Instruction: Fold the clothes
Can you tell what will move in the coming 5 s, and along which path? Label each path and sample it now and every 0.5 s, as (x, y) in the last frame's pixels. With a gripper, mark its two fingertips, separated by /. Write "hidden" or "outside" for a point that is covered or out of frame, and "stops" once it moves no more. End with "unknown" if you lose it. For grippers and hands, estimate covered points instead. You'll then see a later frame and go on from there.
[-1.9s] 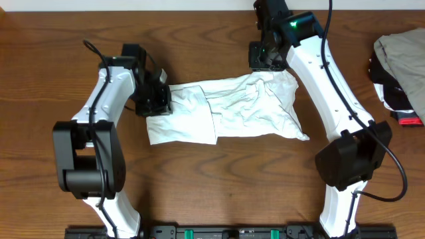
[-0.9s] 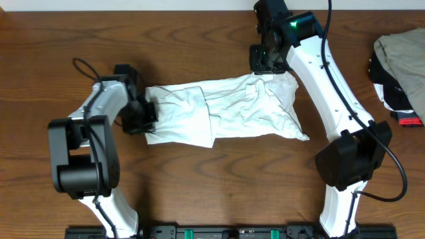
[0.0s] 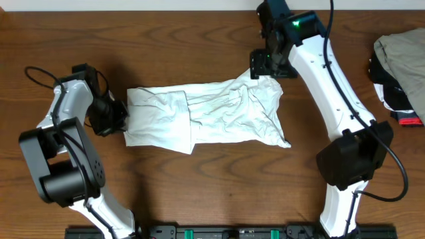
white T-shirt with black print: (209, 113) (208, 112) (208, 112) (208, 112) (208, 112) (208, 112) (208, 112) (207, 112) (204, 113) (232, 112) (255, 111)
robot's left gripper: (126, 129)/(127, 128) (109, 123)/(135, 105) stops
robot's right gripper: (255, 75)/(282, 74) (273, 85)/(306, 86) (268, 106)/(294, 109) (267, 116)/(289, 121) (271, 110)/(290, 116) (266, 110)/(282, 116) (252, 113)/(266, 119) (240, 112)/(255, 119) (249, 118)/(249, 118) (277, 112)/(277, 112) (313, 110)/(313, 110)

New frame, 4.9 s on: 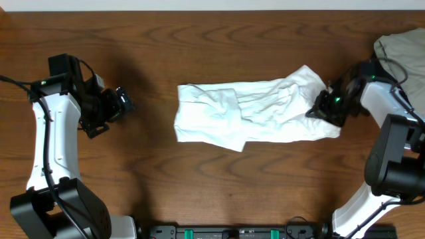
white T-shirt with black print: (258, 111) (246, 113) (235, 114) (227, 115) (219, 116) stops
robot's right gripper: (308, 114)/(308, 114) (300, 93)/(300, 93) (237, 99)/(237, 99) (206, 116)/(208, 116) (193, 112)/(207, 111) (187, 113)/(202, 112) (238, 78)/(259, 82) (227, 88)/(247, 93) (226, 92)/(241, 99) (219, 92)/(224, 94) (199, 79)/(199, 79)

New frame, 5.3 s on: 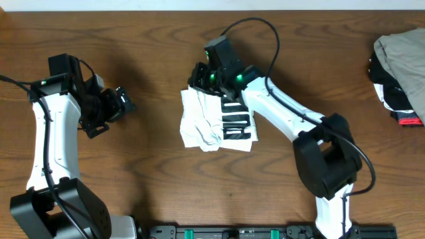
white T-shirt with black print: (218, 116) (218, 115) (217, 114) (216, 114) (216, 114) (216, 114) (216, 114) (216, 114) (213, 115) (210, 117) (208, 118)
robot's right gripper: (189, 82)/(190, 82) (165, 85)/(179, 90) (202, 101)/(219, 102) (205, 132)/(222, 124) (206, 146)/(222, 139) (198, 147)/(213, 141) (206, 145)/(222, 139) (198, 149)/(214, 143) (201, 144)/(201, 144) (184, 140)/(184, 140) (164, 157)/(175, 152)

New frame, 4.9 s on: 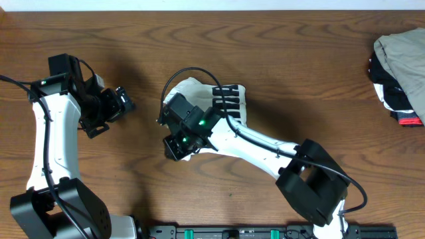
robot's right gripper: (167, 155)/(173, 152) (181, 145)/(195, 140) (179, 125)/(192, 121) (174, 132)/(186, 128) (170, 131)/(179, 128) (171, 129)/(171, 129) (148, 140)/(156, 135) (174, 105)/(175, 105) (171, 102)/(171, 102) (176, 111)/(176, 111) (183, 75)/(186, 75)

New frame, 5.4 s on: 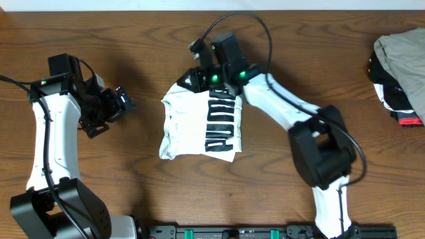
white T-shirt with black print: (202, 120) (204, 120) (206, 121) (209, 122) (212, 123) stops
robot's left gripper: (110, 125)/(136, 107) (110, 125)/(136, 107) (110, 125)/(136, 107) (110, 125)/(136, 107) (110, 125)/(136, 107) (110, 125)/(136, 107) (110, 125)/(136, 107) (110, 125)/(136, 107) (110, 125)/(136, 107) (111, 115)/(135, 94) (121, 134)/(145, 112)
robot's right gripper: (178, 83)/(180, 83) (178, 103)/(179, 103) (192, 91)/(197, 91) (200, 127)/(202, 127) (211, 141)/(214, 141) (226, 123)/(234, 123) (221, 138)/(229, 137) (220, 144)/(225, 144) (239, 130)/(239, 130) (241, 132)/(245, 132) (244, 136)/(251, 137)

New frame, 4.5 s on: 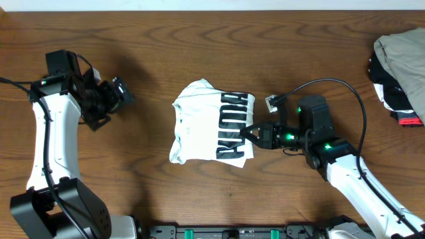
white T-shirt with black print: (213, 123) (213, 123) (213, 123) (213, 123) (213, 123) (209, 125) (204, 127) stops
robot's left gripper: (111, 115)/(135, 94) (121, 134)/(145, 112) (135, 161)/(162, 146) (160, 157)/(188, 151) (165, 157)/(176, 154) (158, 151)/(161, 150) (123, 164)/(150, 153) (114, 149)/(142, 132) (161, 138)/(191, 128) (194, 131)/(214, 129) (212, 129)/(212, 129)
robot's right gripper: (241, 132)/(245, 132) (244, 136)/(251, 137) (245, 134)/(251, 135) (245, 135)/(252, 136) (245, 136)/(253, 137) (246, 136)/(255, 137) (246, 136)/(255, 137) (246, 136)/(255, 137) (244, 135)/(259, 138) (255, 132)/(280, 141) (263, 133)/(290, 143)

